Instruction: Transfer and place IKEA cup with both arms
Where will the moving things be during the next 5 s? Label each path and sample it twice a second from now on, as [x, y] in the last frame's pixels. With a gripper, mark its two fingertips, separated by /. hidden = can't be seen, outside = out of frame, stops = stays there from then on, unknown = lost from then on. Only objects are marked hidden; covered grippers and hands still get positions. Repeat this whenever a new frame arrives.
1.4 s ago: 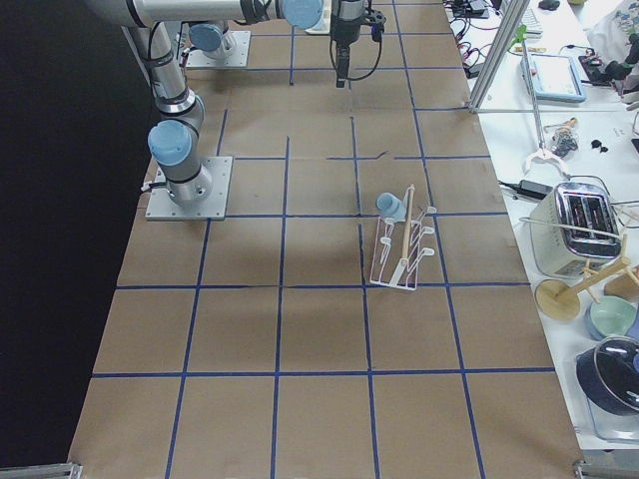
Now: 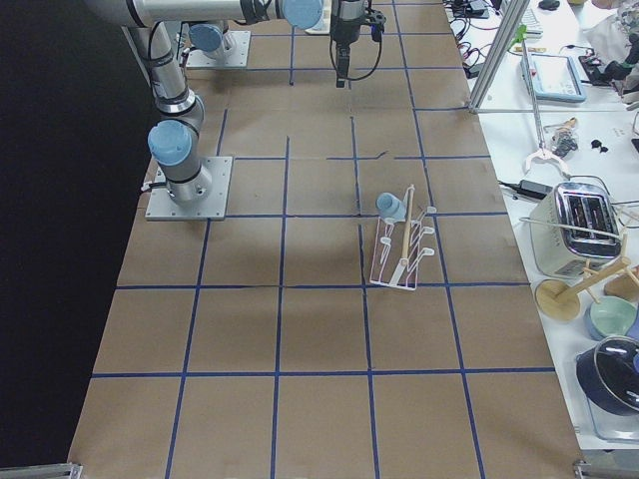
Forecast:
robot's right gripper: [340, 67]/[340, 87] [341, 69]/[341, 88] [350, 92]/[350, 114] [364, 139]/[368, 164] [384, 173]/[392, 199] [383, 185]/[391, 211] [382, 187]/[390, 213] [382, 189]/[390, 215] [377, 192]/[385, 218] [383, 195]/[391, 219] [383, 196]/[391, 219]

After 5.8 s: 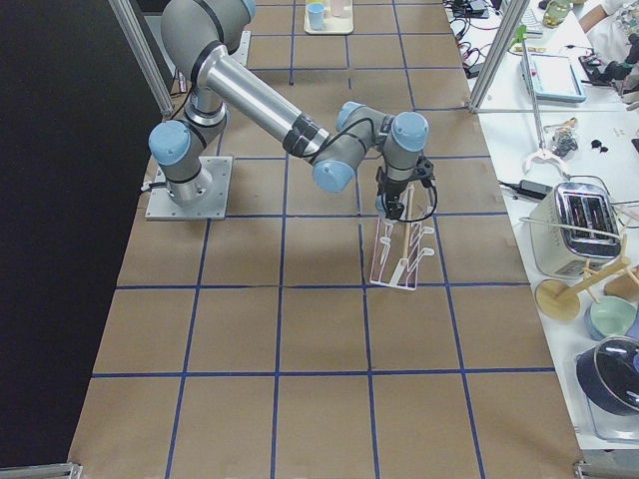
light blue cup: [390, 206] [392, 204] [394, 202] [398, 189] [390, 159] hidden hidden hidden hidden hidden hidden
robot's right gripper: [381, 197]/[388, 219] [381, 199]/[387, 217] [385, 194]/[391, 212] [387, 179]/[394, 197] [380, 150]/[387, 168] [357, 105]/[362, 126] [341, 64]/[342, 88] [329, 34]/[329, 58] [316, 7]/[314, 32] outside/[314, 15] outside/[317, 6]

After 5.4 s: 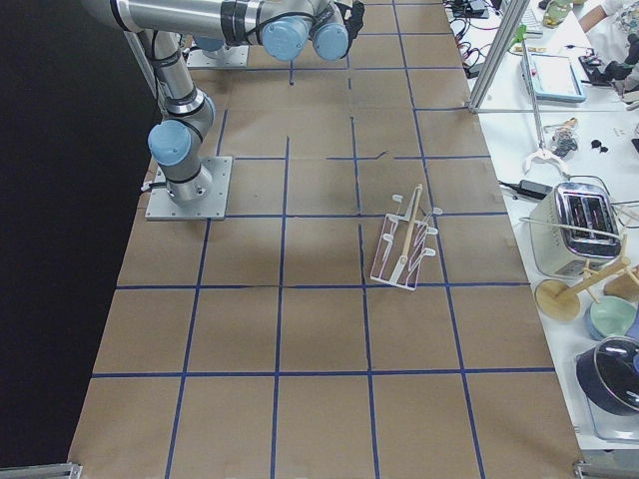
robot's left gripper: outside outside outside outside outside outside outside outside outside [331, 13]/[331, 13] [346, 16]/[346, 16]
robot's right gripper: outside/[318, 6] outside/[318, 5] outside/[318, 5] outside/[318, 5] outside/[318, 5] outside/[320, 5] outside/[322, 8] outside/[327, 11] outside/[337, 29] [358, 27]/[350, 61] [348, 54]/[339, 83]

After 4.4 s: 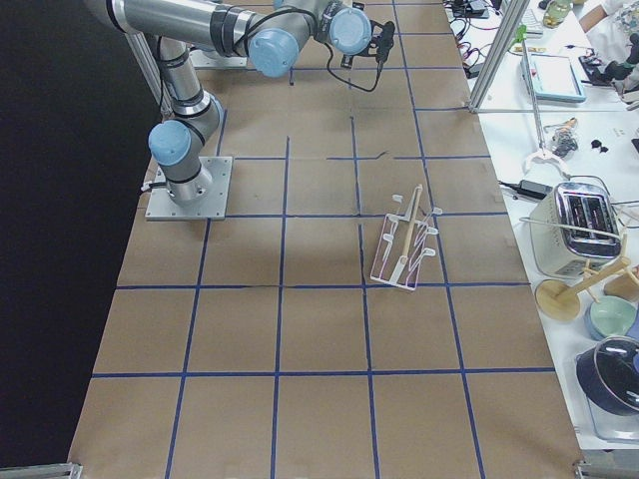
robot's left gripper: [330, 10]/[330, 9] [341, 16]/[341, 17] [352, 11]/[352, 11] [348, 12]/[348, 12] [344, 16]/[344, 16] [343, 15]/[344, 20] [344, 2]/[347, 14] outside/[358, 4] outside outside outside
robot's right gripper: [354, 19]/[347, 53] [352, 50]/[343, 81] [342, 60]/[334, 84] [340, 63]/[333, 85] [337, 65]/[331, 87] [338, 68]/[332, 90] [338, 76]/[331, 97] [342, 76]/[336, 97] [336, 61]/[330, 81] [333, 54]/[328, 74] [332, 54]/[326, 74]

